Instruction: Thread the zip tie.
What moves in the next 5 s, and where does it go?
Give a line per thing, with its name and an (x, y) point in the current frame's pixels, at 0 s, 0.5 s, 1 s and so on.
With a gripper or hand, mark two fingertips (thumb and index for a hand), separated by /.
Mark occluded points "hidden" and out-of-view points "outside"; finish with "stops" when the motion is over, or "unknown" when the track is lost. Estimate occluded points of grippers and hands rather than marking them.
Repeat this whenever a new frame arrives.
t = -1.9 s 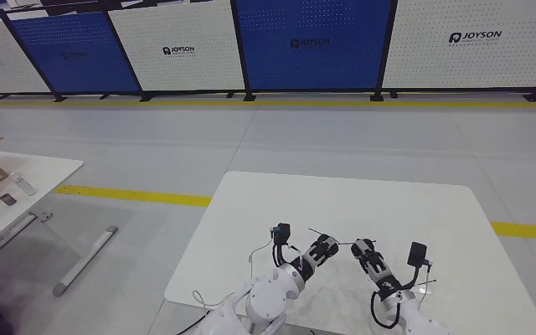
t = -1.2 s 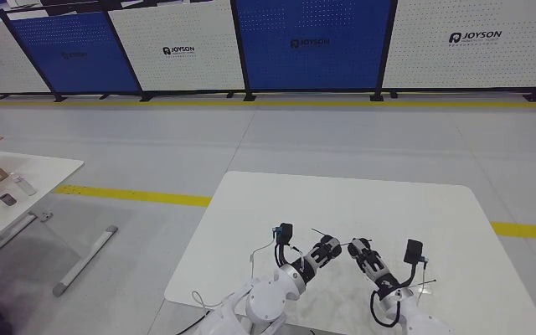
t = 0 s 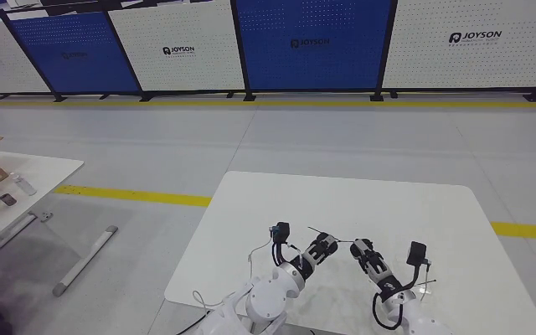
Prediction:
black zip tie: (354, 241) (352, 242) (353, 243) (353, 244) (352, 244) (351, 244) (351, 244) (351, 240) (351, 233) (352, 229) (354, 227)
robot's left gripper: (333, 235)/(334, 235) (339, 239)/(339, 239) (332, 240)/(338, 234) (324, 232)/(329, 226) (329, 231)/(330, 230) (327, 232)/(331, 227) (328, 230)/(328, 230) (325, 228)/(325, 228) stops
robot's right gripper: (355, 239)/(355, 239) (350, 240)/(350, 240) (353, 240)/(353, 240) (354, 241)/(354, 242) (353, 241)/(353, 241) (353, 242)/(353, 242) (352, 241)/(352, 241) (354, 233)/(356, 249) (351, 240)/(356, 262) (342, 246)/(365, 260) (333, 251)/(366, 254)

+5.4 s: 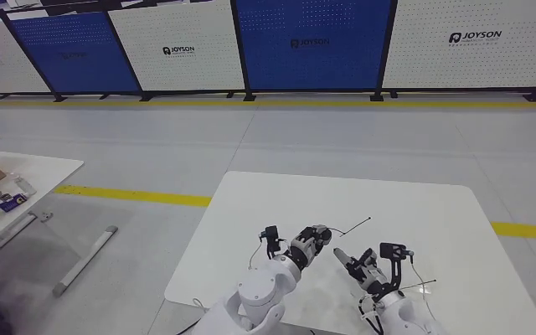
black zip tie: (355, 227) (358, 231) (364, 236) (361, 234) (360, 233) (364, 235) (360, 236) stops
robot's left gripper: (325, 224)/(325, 224) (328, 227)/(328, 226) (334, 231)/(334, 231) stops
robot's right gripper: (333, 250)/(363, 253) (334, 244)/(347, 244) (337, 240)/(345, 240) (341, 239)/(346, 239) (342, 241)/(343, 241) (340, 243)/(341, 243) (338, 240)/(349, 241) (343, 239)/(343, 239) (339, 240)/(340, 240) (339, 241)/(339, 241) (340, 239)/(354, 240)

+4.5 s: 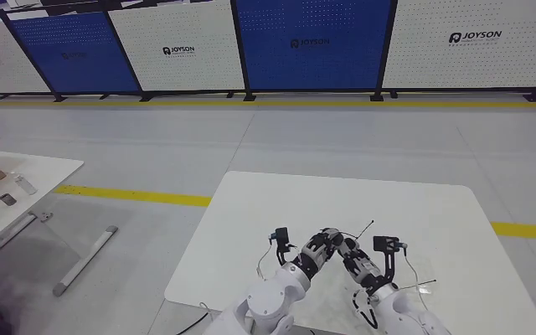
robot's right gripper: (339, 241)/(339, 241) (340, 239)/(354, 240) (343, 238)/(350, 238) (345, 239)/(345, 239) (344, 240)/(345, 240) (339, 237)/(348, 238) (343, 237)/(346, 237) (340, 237)/(349, 237) (345, 237)/(345, 237) (341, 238)/(341, 238) (345, 241)/(357, 243)

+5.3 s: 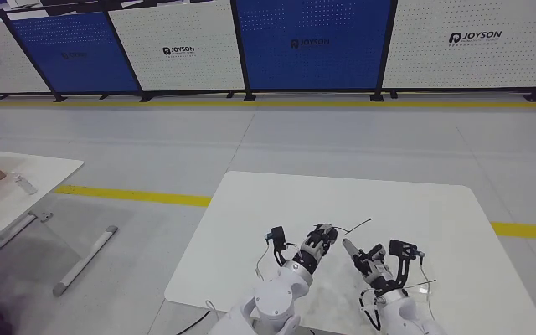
robot's right gripper: (343, 240)/(372, 247) (339, 241)/(378, 247) (337, 240)/(377, 243) (337, 232)/(350, 232) (331, 233)/(348, 231) (332, 231)/(344, 229) (339, 230)/(339, 230) (338, 231)/(338, 231) (339, 232)/(340, 232) (335, 230)/(346, 228) (341, 229)/(341, 229)

